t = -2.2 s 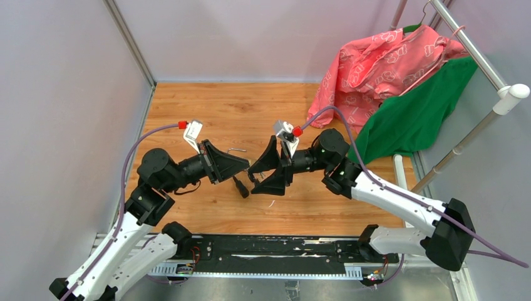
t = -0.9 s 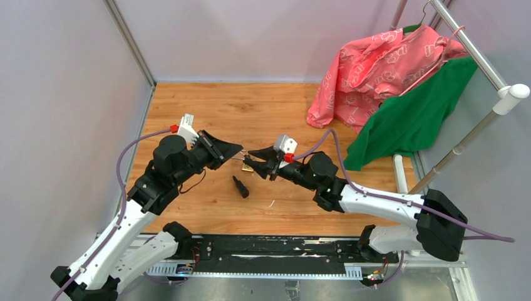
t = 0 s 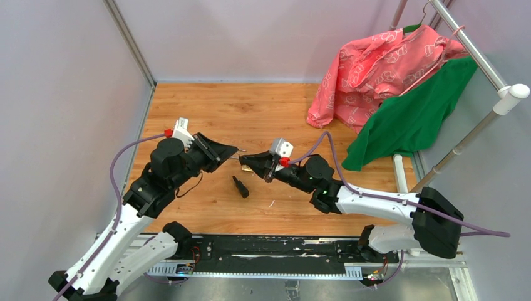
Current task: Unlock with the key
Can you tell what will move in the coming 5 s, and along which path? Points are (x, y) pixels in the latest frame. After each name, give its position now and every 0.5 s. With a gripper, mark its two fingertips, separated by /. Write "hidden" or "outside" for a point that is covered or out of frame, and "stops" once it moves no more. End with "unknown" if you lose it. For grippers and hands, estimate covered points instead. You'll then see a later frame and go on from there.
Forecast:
black padlock: (241, 187) (241, 187) (241, 187) (241, 187) (241, 187) (241, 187) (241, 187) (244, 185) (248, 181) stops
bunch of black-headed keys: (242, 157) (262, 156) (277, 168) (276, 191) (276, 196) (277, 196) (277, 196) (274, 196) (269, 196) stops
robot's left gripper: (235, 148)/(236, 147) (222, 162)/(237, 151) (216, 174)/(234, 169) (225, 187)/(240, 178) (230, 190)/(243, 180) (233, 189)/(243, 182) (238, 189)/(243, 185) (241, 186)/(245, 182) (247, 182)/(251, 178) stops
robot's right gripper: (242, 157)/(243, 155) (261, 158)/(263, 156) (277, 169)/(278, 167) (275, 187)/(276, 185) (275, 193)/(276, 192) (275, 193)/(276, 192) (275, 195)/(276, 193) (272, 195)/(273, 193) (262, 188)/(262, 187) stops

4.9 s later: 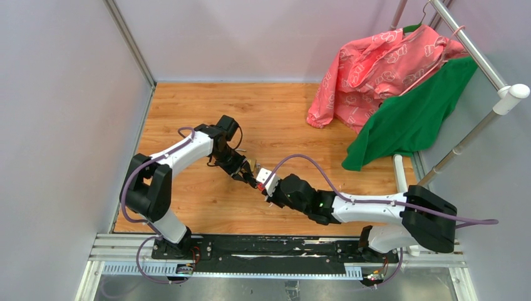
black padlock: (249, 180) (249, 179) (248, 178) (246, 177) (243, 175) (240, 173) (238, 171) (238, 168) stops
bunch of black-headed keys: (267, 197) (265, 196) (261, 194) (256, 192) (251, 189) (248, 187) (247, 186) (248, 180) (254, 178) (259, 178) (261, 179)
robot's left gripper: (247, 181)/(251, 176) (247, 180)/(251, 176) (246, 180)/(250, 175) (245, 180)/(249, 176) (242, 179)/(246, 174) (241, 176)/(244, 171) (239, 175)/(243, 170) (238, 171)/(242, 165) stops
robot's right gripper: (264, 190)/(265, 188) (262, 189)/(262, 187) (260, 188)/(260, 186) (258, 189)/(259, 188) (255, 185)/(256, 184) (255, 184)/(255, 183) (252, 183)/(252, 182) (249, 178)/(250, 177) (246, 172)/(246, 171) (256, 179)/(257, 178) (256, 179)/(256, 178)

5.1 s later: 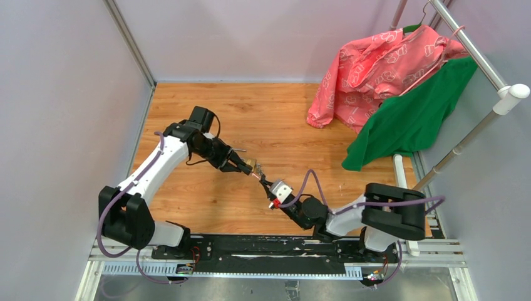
bunch of black-headed keys: (261, 180) (266, 208) stops
robot's left gripper: (241, 169)/(245, 164) (237, 177)/(241, 172) (237, 179)/(241, 174) (238, 179)/(241, 174) (238, 177)/(241, 172) (226, 168)/(244, 151) (235, 170)/(258, 171) (245, 175)/(263, 182) (254, 184)/(268, 192) (248, 188)/(261, 194) (231, 185)/(244, 187)
robot's right gripper: (259, 180)/(259, 179) (264, 204)/(272, 193) (246, 194)/(258, 177) (238, 187)/(248, 172) (240, 177)/(243, 172) (269, 165)/(275, 162) (295, 166)/(301, 164) (296, 166)/(303, 165) (292, 164)/(308, 162) (286, 171)/(299, 164) (266, 192)/(278, 186)

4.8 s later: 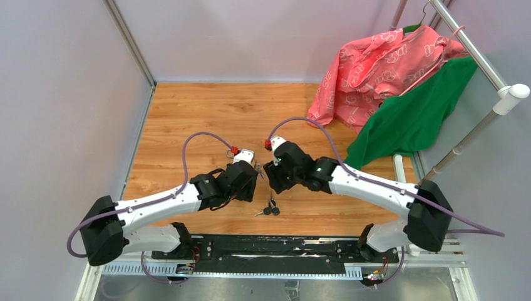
bunch of black-headed keys: (269, 209) (269, 209) (269, 209) (270, 208) (275, 204) (270, 199) (266, 197) (267, 198) (269, 199) (271, 198) (269, 187)
robot's left gripper: (239, 186)/(253, 190) (225, 186)/(239, 188) (224, 189)/(236, 190) (225, 189)/(237, 191) (235, 190)/(245, 193) (238, 186)/(248, 189) (236, 181)/(246, 184) stops
robot's right gripper: (271, 185)/(282, 177) (270, 199)/(280, 195) (269, 197)/(276, 194) (272, 196)/(273, 195) (276, 194)/(276, 194) (271, 180)/(271, 180) (262, 181)/(273, 178) (259, 188)/(269, 179) (264, 188)/(267, 185) (267, 185)/(267, 185) (268, 173)/(268, 173)

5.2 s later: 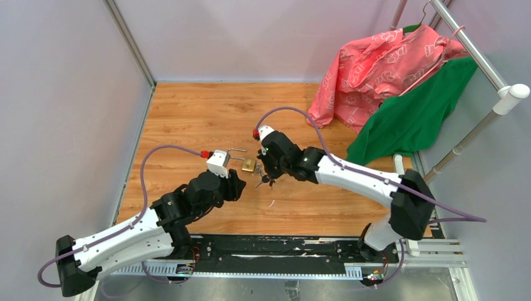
bunch of black-headed keys: (266, 180) (261, 167) (266, 153) (270, 152) (267, 151) (265, 152) (265, 153) (265, 163) (269, 170) stops
robot's left gripper: (236, 179)/(245, 181) (241, 159)/(251, 163) (244, 150)/(255, 156) (248, 144)/(271, 158) (257, 144)/(280, 162) (258, 138)/(281, 150) (264, 140)/(271, 144) (263, 141)/(263, 141) (247, 140)/(256, 144) (244, 157)/(252, 160) (242, 162)/(250, 165)
robot's right gripper: (265, 170)/(265, 170) (259, 156)/(259, 156) (264, 132)/(264, 132) (275, 134)/(275, 134) (272, 133)/(272, 133) (271, 136)/(271, 136) (270, 139)/(270, 139) (273, 138)/(273, 138) (268, 152)/(284, 146) (260, 167)/(271, 159) (264, 168)/(272, 162)

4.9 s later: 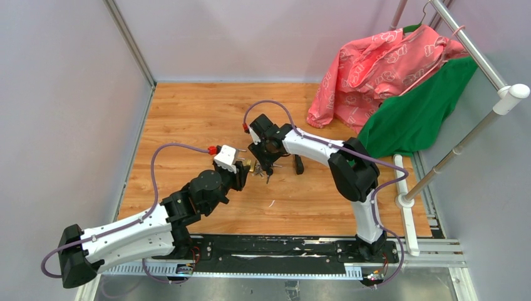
bunch of black-headed keys: (269, 170) (268, 168) (271, 173) (270, 173) (266, 177) (266, 190) (270, 196) (273, 197) stops
robot's left gripper: (242, 162)/(249, 165) (244, 163)/(250, 166) (242, 167)/(248, 170) (244, 171)/(250, 174) (248, 168)/(252, 171) (260, 172)/(263, 177) (263, 176)/(266, 185) (271, 184)/(273, 190) (274, 190)/(274, 191) (270, 183)/(270, 184) (269, 184)/(269, 184)
robot's right gripper: (263, 167)/(271, 160) (267, 165)/(271, 162) (271, 165)/(272, 165) (271, 167)/(271, 167) (267, 170)/(267, 170) (263, 186)/(263, 186) (268, 187)/(268, 187) (272, 191)/(272, 191) (274, 197)/(274, 190) (282, 196)/(281, 181) (278, 190)/(278, 183)

